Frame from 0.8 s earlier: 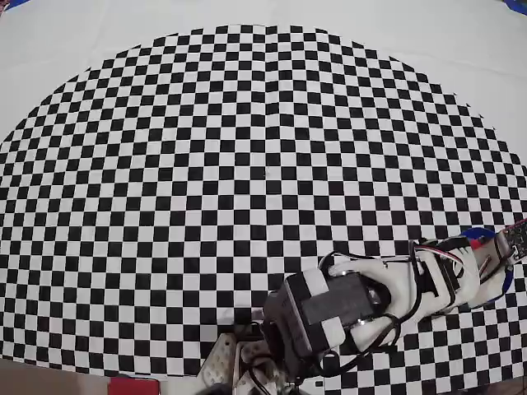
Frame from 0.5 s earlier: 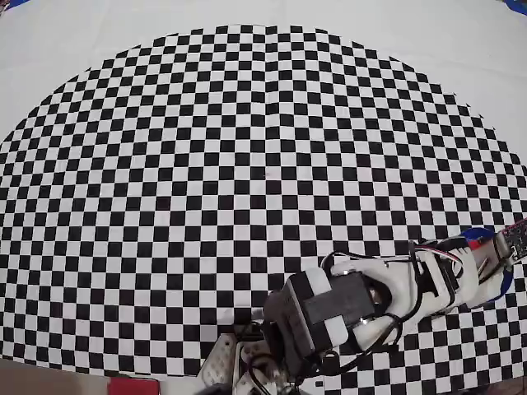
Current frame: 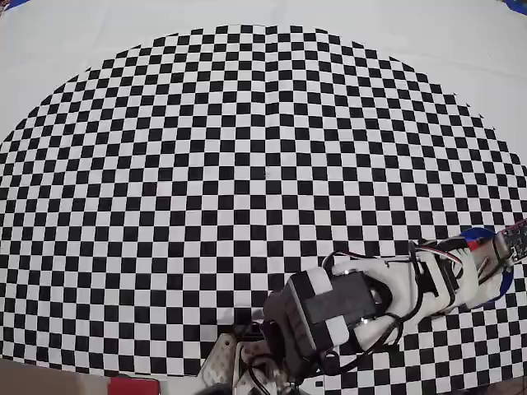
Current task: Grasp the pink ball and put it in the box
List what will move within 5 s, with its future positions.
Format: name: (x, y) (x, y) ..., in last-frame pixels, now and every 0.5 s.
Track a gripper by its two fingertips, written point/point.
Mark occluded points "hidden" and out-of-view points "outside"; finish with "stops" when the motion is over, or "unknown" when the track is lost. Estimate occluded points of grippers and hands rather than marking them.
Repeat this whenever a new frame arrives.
gripper: outside outside outside/(524, 224) outside (494, 110)/(494, 110) (374, 77)/(374, 76) (301, 100)/(301, 100) (268, 128)/(268, 128) (256, 156)/(256, 156) (256, 173)/(256, 173) (256, 174)/(256, 174)

